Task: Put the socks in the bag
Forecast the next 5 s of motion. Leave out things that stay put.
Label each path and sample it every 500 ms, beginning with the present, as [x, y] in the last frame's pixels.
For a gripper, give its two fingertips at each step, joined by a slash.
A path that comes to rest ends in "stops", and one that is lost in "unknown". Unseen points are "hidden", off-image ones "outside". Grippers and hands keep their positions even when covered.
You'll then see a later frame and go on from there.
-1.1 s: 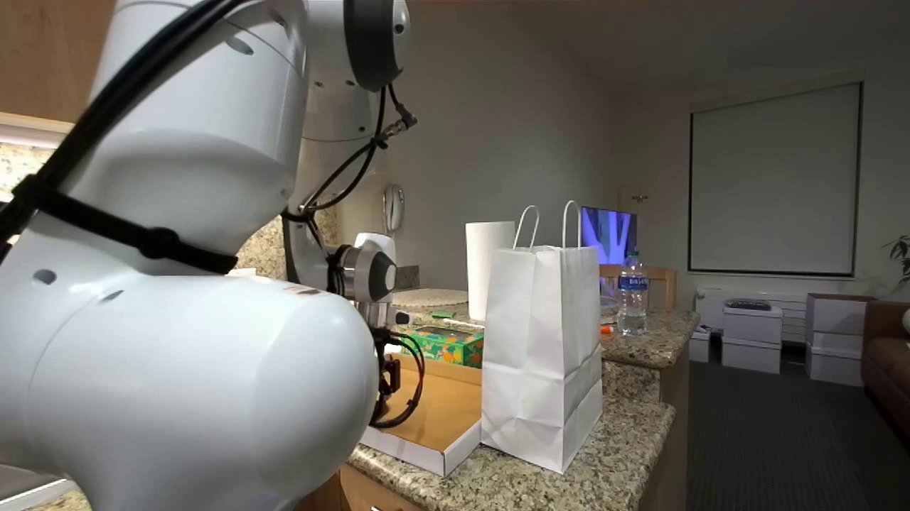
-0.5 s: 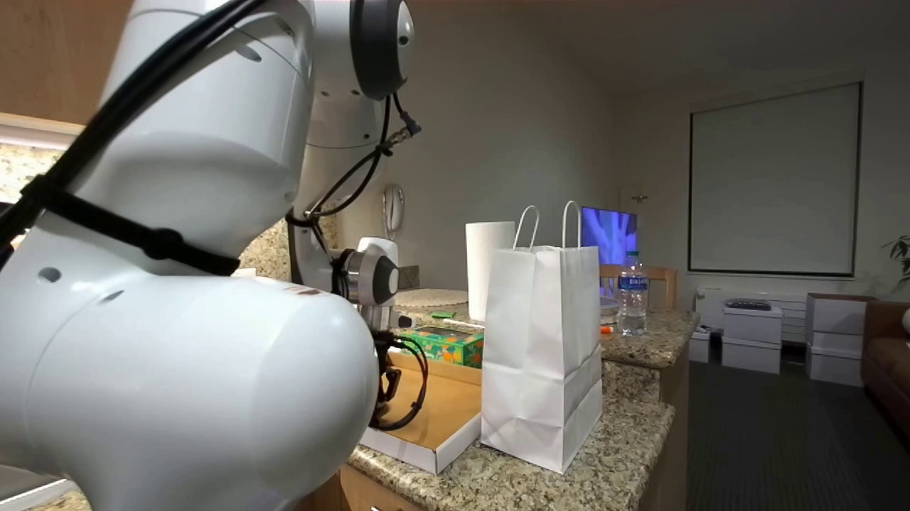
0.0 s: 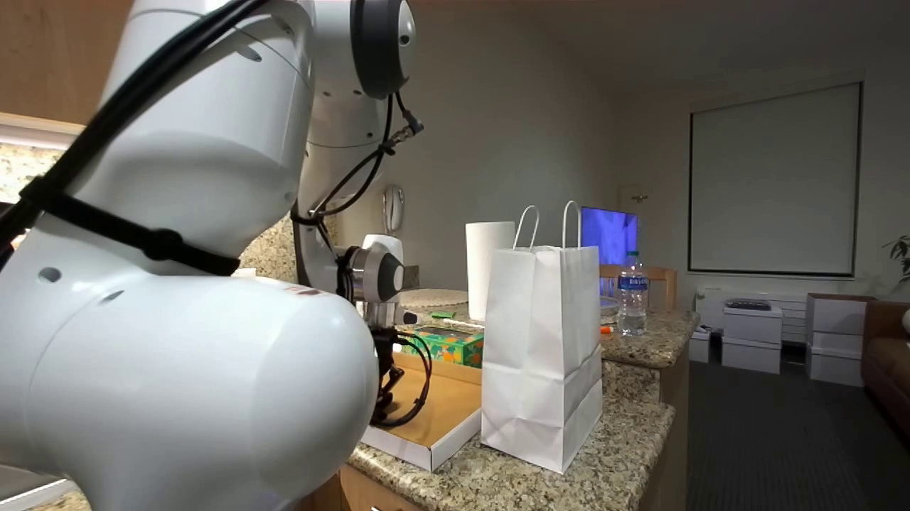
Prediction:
black socks: [377, 417] [390, 362] [403, 307] [444, 259] [489, 212] [531, 171] [538, 209] [545, 240] hidden hidden hidden
gripper: [372, 414]/[367, 413] [382, 401]/[378, 401] [405, 322]/[401, 322] [434, 227]/[430, 227] [484, 161]/[480, 161] [532, 181]/[529, 179] [541, 237]/[538, 235] [549, 236]/[538, 229] [522, 183]/[499, 173] [440, 185]/[409, 183] [413, 261]/[379, 263]

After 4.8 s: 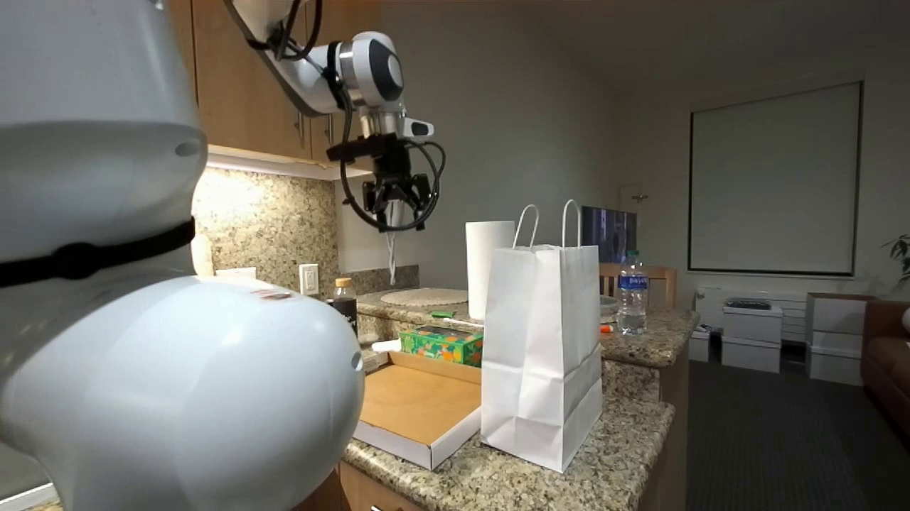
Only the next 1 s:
gripper: [420, 229]/[387, 231] [411, 298]/[376, 297] [417, 324]/[383, 318]

